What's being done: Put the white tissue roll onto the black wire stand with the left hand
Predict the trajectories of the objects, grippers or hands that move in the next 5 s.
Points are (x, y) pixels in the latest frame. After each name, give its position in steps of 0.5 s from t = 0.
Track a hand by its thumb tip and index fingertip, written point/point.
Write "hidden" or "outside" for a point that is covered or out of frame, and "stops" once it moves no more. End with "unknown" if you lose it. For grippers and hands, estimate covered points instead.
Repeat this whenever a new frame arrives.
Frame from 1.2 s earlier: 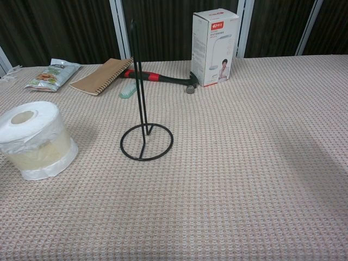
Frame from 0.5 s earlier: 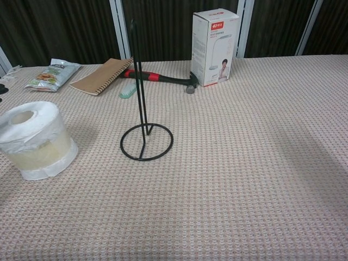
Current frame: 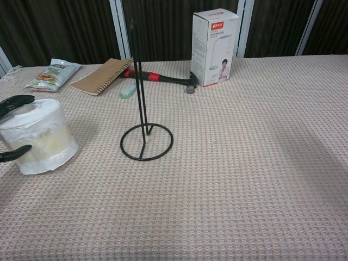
white tissue roll: (38, 136) (38, 131) (23, 88) hidden hidden (116, 0) (125, 5) (130, 23) (132, 43) (141, 95) (145, 124)
left robot hand: (32, 146)/(34, 98) (37, 132)/(39, 97) (10, 89)/(10, 54) outside outside outside (121, 0)/(117, 0) (129, 9)/(122, 0) (121, 5)/(112, 0) (82, 19)/(67, 0) outside

